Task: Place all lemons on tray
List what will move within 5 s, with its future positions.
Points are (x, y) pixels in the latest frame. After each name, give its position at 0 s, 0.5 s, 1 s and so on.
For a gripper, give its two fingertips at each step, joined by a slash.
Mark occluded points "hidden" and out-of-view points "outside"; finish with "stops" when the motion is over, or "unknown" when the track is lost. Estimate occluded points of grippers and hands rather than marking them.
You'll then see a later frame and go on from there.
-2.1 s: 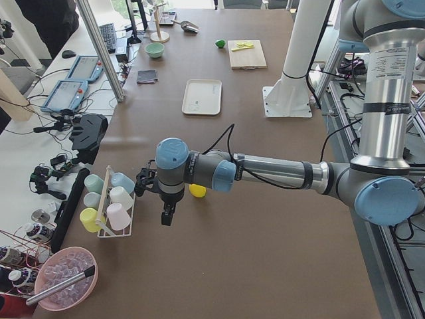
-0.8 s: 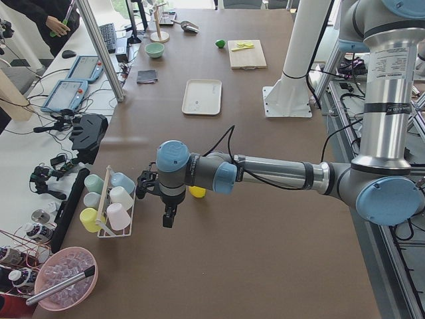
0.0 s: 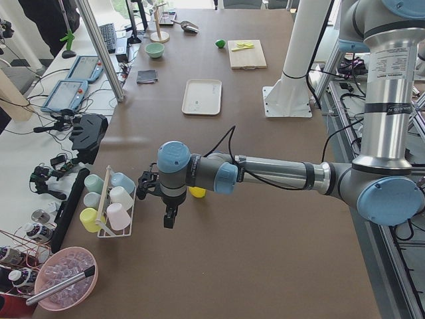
left gripper: (168, 228)/(169, 224) (166, 224)/(168, 220) (164, 221)/(166, 217) (161, 212)/(163, 209) (158, 203)/(160, 199) (159, 193)/(160, 190) (162, 183)/(163, 180) (163, 179)/(164, 176) (164, 176)/(166, 173) (166, 175)/(167, 172) (167, 173)/(168, 170)
right gripper: outside outside outside outside (208, 12)/(208, 11) (208, 16)/(208, 14) (208, 22)/(208, 21) (212, 32)/(212, 30) (216, 40)/(216, 37) (218, 42)/(219, 39) (221, 45)/(221, 41)

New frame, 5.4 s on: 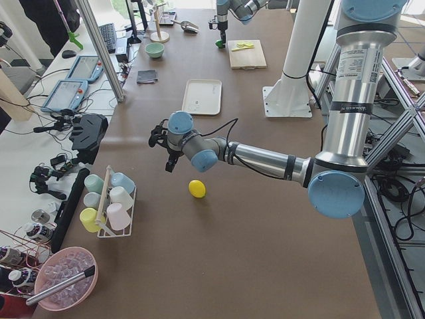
yellow lemon: (197, 189) (197, 189) (197, 189) (197, 189) (197, 189) (197, 189) (197, 189) (194, 164) (189, 137) (185, 110) (189, 104)
green lemon: (220, 44) (216, 39) (213, 35) (208, 37) (204, 41) (202, 45) (202, 49) (201, 53) (201, 57) (200, 61) hidden
left gripper: (169, 172)/(169, 169) (169, 173)/(169, 169) (172, 171)/(172, 168) (175, 173)/(174, 169) (177, 175)/(175, 171) (183, 184)/(182, 176) (186, 196)/(188, 183) (185, 172)/(187, 160) (183, 145)/(185, 134) (182, 117)/(184, 108) (186, 111)/(188, 101)
right gripper: (223, 47)/(223, 43) (220, 42)/(220, 38) (216, 38)/(216, 34) (212, 40)/(212, 36) (208, 44)/(208, 40) (206, 49)/(206, 45) (205, 53)/(206, 49) (205, 57)/(205, 53) (204, 61)/(205, 56) (204, 65)/(204, 60) (204, 72)/(204, 67)

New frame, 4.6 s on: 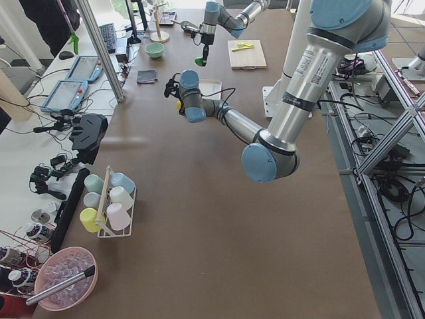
yellow lemon: (185, 106) (190, 103) (195, 101) (200, 98) stops
green lemon: (200, 61) hidden hidden hidden hidden hidden hidden hidden (202, 87) stops
left gripper: (181, 113)/(183, 104) (187, 110)/(189, 101) (193, 107)/(195, 98) (199, 104)/(200, 95) (191, 103)/(192, 96) (182, 102)/(183, 97) (173, 120)/(175, 116) (169, 153)/(170, 149) (166, 184)/(167, 180) (170, 208)/(171, 204) (172, 225)/(174, 221)
right gripper: (204, 65)/(204, 60) (204, 73)/(204, 68) (204, 80)/(204, 75) (205, 88)/(205, 83) (198, 72)/(198, 68) (191, 56)/(191, 52) (192, 43)/(192, 41) (196, 32)/(196, 29) (199, 23)/(199, 21) outside outside

